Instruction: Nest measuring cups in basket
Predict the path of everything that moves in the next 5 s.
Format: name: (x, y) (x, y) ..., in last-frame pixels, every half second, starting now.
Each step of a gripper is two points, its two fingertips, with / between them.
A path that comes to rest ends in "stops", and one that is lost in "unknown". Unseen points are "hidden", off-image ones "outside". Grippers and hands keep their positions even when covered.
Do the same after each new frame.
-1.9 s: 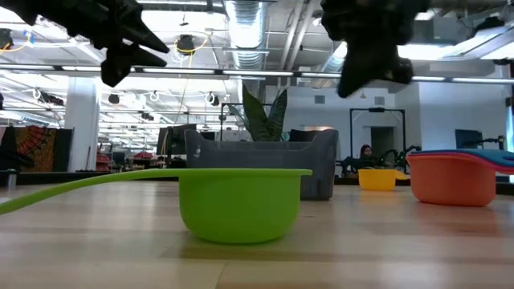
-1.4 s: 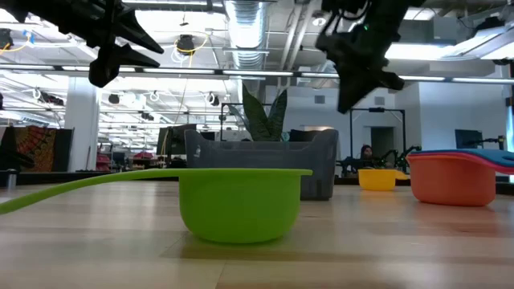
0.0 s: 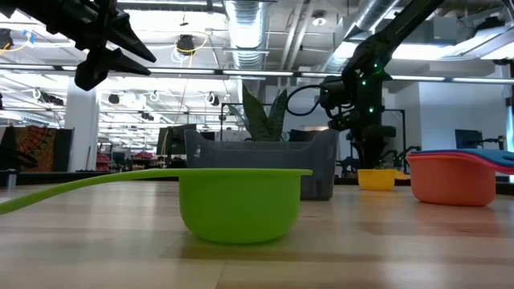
orange measuring cup: (455, 179) (455, 179) (455, 179) (455, 179) (454, 179) (453, 179) (449, 179) (444, 179) (438, 179) stops
pink measuring cup: (459, 172) (459, 172) (459, 172) (459, 172) (458, 172) (457, 172) (453, 172) (449, 172) (441, 172) (434, 172) (434, 172)
blue measuring cup: (460, 165) (460, 165) (460, 165) (460, 165) (460, 165) (459, 165) (455, 165) (451, 165) (440, 165) (432, 165) (432, 165)
yellow measuring cup: (380, 179) (373, 174) (378, 143) (414, 104) (440, 108) (447, 135) (448, 144) (449, 154) (444, 158) (439, 158) (439, 158)
robot's left gripper: (152, 70)/(155, 60) (151, 71)/(154, 63) (150, 70)/(153, 62) (150, 70)/(152, 61) (150, 70)/(152, 62) (147, 69)/(147, 60) (144, 72)/(145, 64) (145, 73)/(146, 64) (145, 73)/(146, 64) (177, 62)/(177, 51) (236, 67)/(236, 60)
robot's right gripper: (367, 174)/(364, 174) (371, 174)/(371, 174) (366, 135)/(366, 135) (422, 89)/(423, 90) (473, 93)/(473, 93) (463, 118)/(467, 118) (461, 113)/(484, 112) outside (508, 156)/outside (496, 141)/(512, 143) outside

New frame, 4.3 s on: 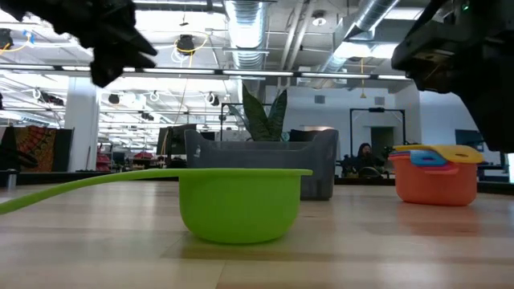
yellow measuring cup: (439, 158) (439, 158) (439, 158) (439, 158) (439, 158) (439, 158) (437, 158) (436, 158) (429, 160) stops
robot's left gripper: (156, 65)/(156, 55) (204, 75)/(203, 64) (292, 71)/(292, 71) (368, 108)/(368, 108) (418, 146)/(418, 146) (398, 159)/(398, 159) (402, 156)/(402, 156) (403, 155)/(403, 155) (407, 154)/(407, 154) (382, 124)/(382, 124) (337, 73)/(337, 73)
robot's right gripper: (500, 152)/outside outside (510, 102)/outside (509, 127)/(511, 134) outside (500, 149)/(500, 150) (483, 150)/(482, 151) (474, 151)/(474, 151) (458, 145)/(458, 146) (466, 117)/(466, 119) (421, 47)/(422, 51)

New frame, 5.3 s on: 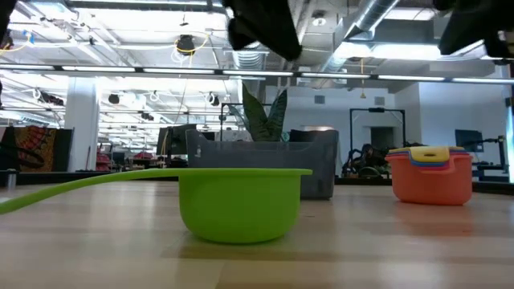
green measuring cup: (215, 201) (215, 201) (215, 201) (239, 182) (279, 151) (339, 97) (376, 58) (398, 54) (421, 85) (423, 125) (423, 150)
robot's left gripper: (299, 57)/(299, 57) (235, 95)/(234, 89) (254, 142)/(250, 135) (257, 174)/(251, 173) (257, 180)/(257, 180) (349, 84)/(349, 84) (368, 61)/(368, 61) (387, 53)/(387, 53) (397, 102)/(397, 102) (400, 123)/(400, 123) (395, 126)/(403, 120)
robot's right gripper: (445, 49)/(447, 54) (454, 29)/(457, 34) outside/(436, 3) (435, 3)/(438, 8) (435, 11)/(438, 16) outside outside (463, 12)/(465, 14) stops

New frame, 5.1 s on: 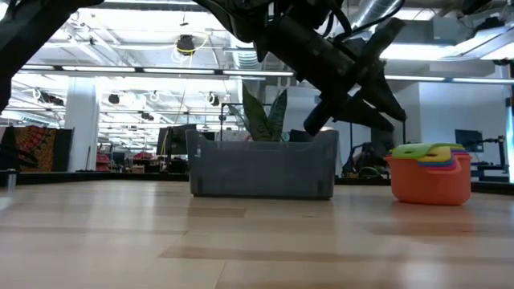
robot's left gripper: (395, 127)/(404, 119) (346, 129)/(349, 126) (361, 123)/(362, 122) (351, 167)/(351, 166) (342, 175)/(343, 175) (340, 183)/(340, 183) (383, 159)/(384, 159) (398, 149)/(399, 149) (410, 137)/(411, 136) (399, 156)/(400, 156) (409, 157)/(409, 157)
robot's right gripper: (463, 11)/(464, 12) (491, 59)/(492, 59) (502, 69)/(503, 70) outside (510, 96)/(512, 98) (490, 101)/(492, 102) (497, 97)/(499, 99) (504, 134)/(505, 135) (471, 143)/(473, 143) (475, 154)/(476, 155) (467, 154)/(469, 154)

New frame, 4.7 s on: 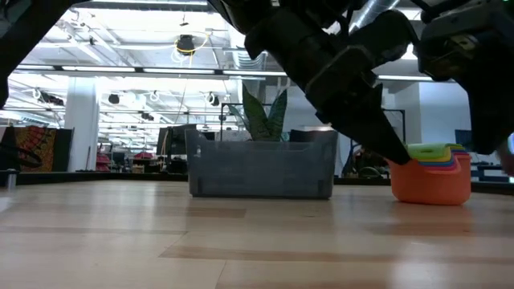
teal measuring cup: hidden hidden hidden hidden hidden hidden hidden hidden (430, 104) (427, 125) (429, 141)
robot's left gripper: (408, 158)/(409, 159) (407, 156)/(407, 156) (395, 103)/(396, 103) (338, 58)/(339, 57) (310, 48)/(310, 48) (271, 24)/(271, 24) (254, 43)/(253, 31) (227, 62)/(226, 50) (222, 72)/(221, 61) stops
robot's right gripper: (478, 155)/(479, 155) (466, 151)/(467, 152) (493, 117)/(496, 119) outside outside outside outside outside (472, 99)/(472, 99) (432, 122)/(434, 123) (433, 140)/(438, 142)

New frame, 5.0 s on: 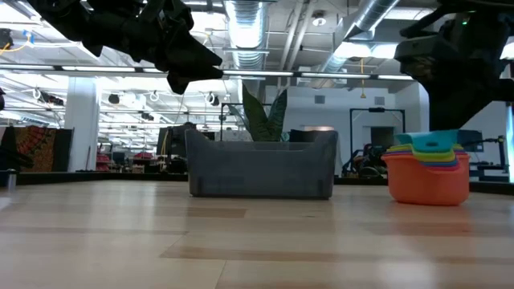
robot's left gripper: (222, 74)/(221, 63) (218, 64)/(218, 51) (131, 80)/(133, 68) outside outside outside outside outside outside outside (98, 59)/(98, 59)
robot's right gripper: (433, 140)/(439, 142) (421, 136)/(440, 142) (374, 104)/(388, 111) (350, 79)/(362, 89) (347, 66)/(360, 79) (334, 47)/(345, 62) (337, 43)/(347, 58) (337, 44)/(347, 59) (336, 43)/(346, 58) (332, 24)/(340, 40) outside/(346, 21)

